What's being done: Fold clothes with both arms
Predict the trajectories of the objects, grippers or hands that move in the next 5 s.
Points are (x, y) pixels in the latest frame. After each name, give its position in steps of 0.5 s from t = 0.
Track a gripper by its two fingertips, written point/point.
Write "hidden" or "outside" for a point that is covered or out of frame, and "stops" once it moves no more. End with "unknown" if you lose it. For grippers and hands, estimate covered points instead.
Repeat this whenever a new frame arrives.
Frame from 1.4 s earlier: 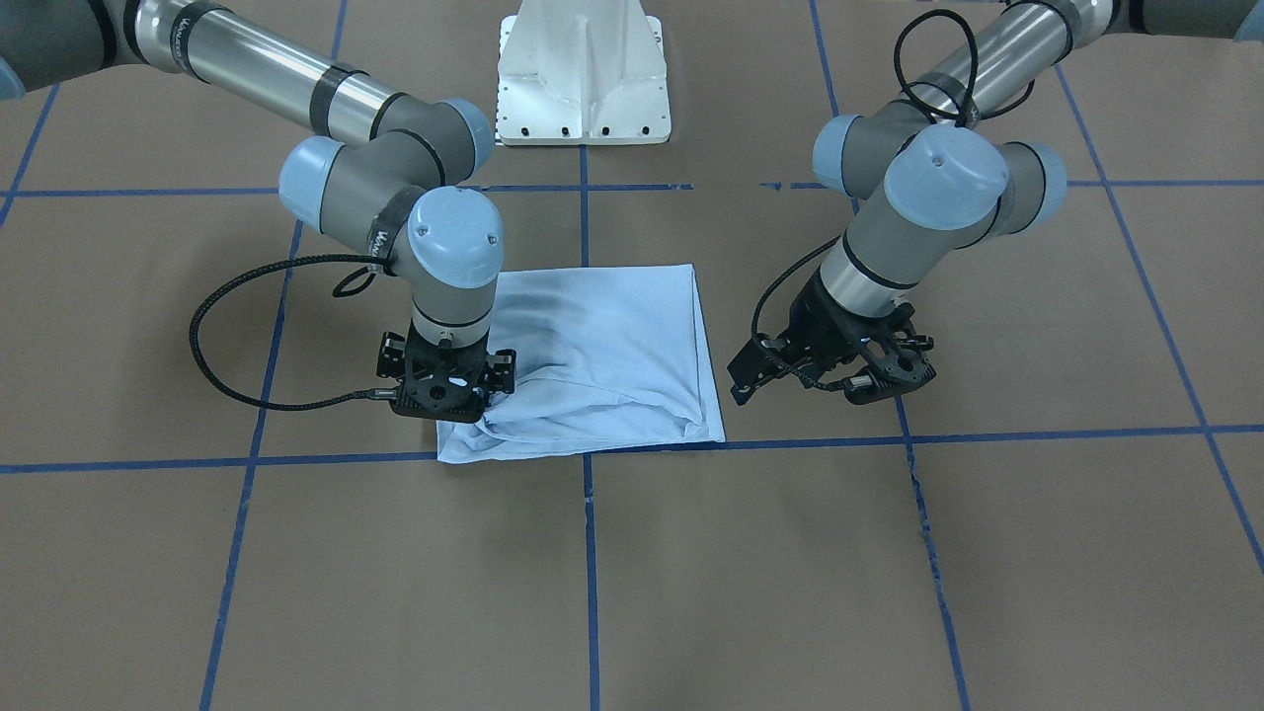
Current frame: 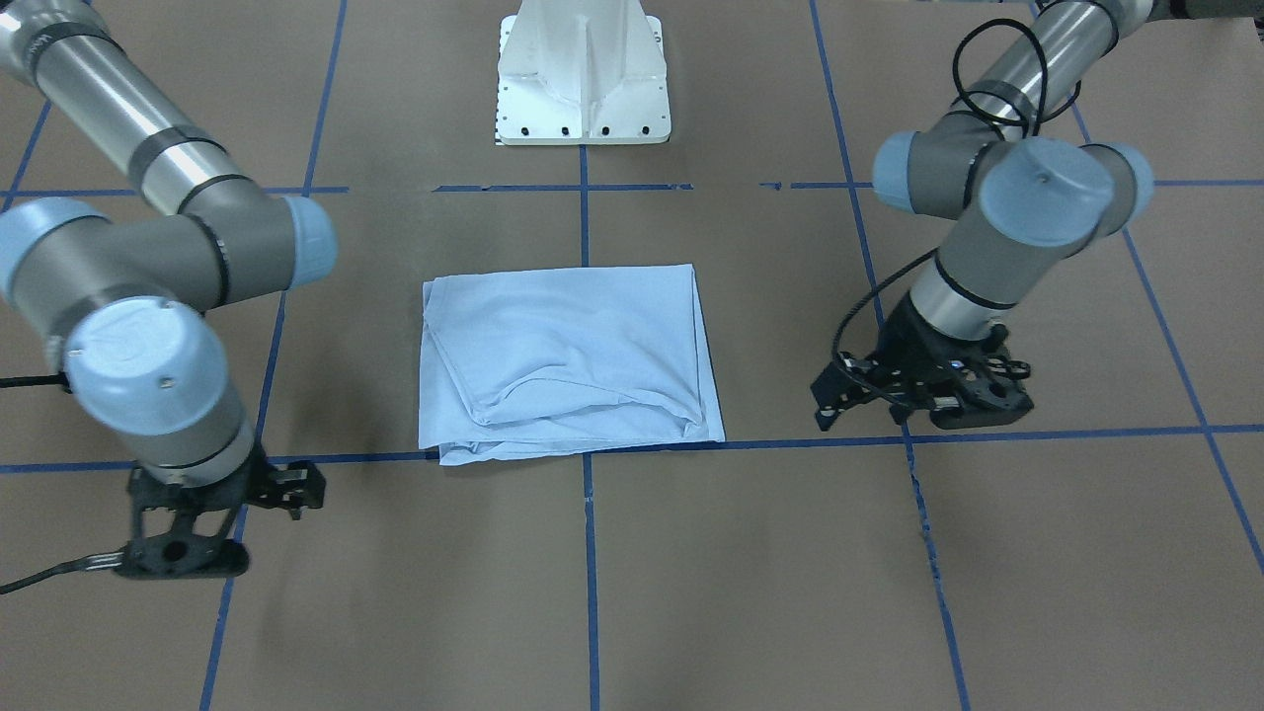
robot's left gripper: (970, 441)/(896, 443) outside/(1203, 450) outside outside outside outside outside stops
robot's right gripper: (228, 522)/(127, 527) outside outside outside outside outside outside outside stops

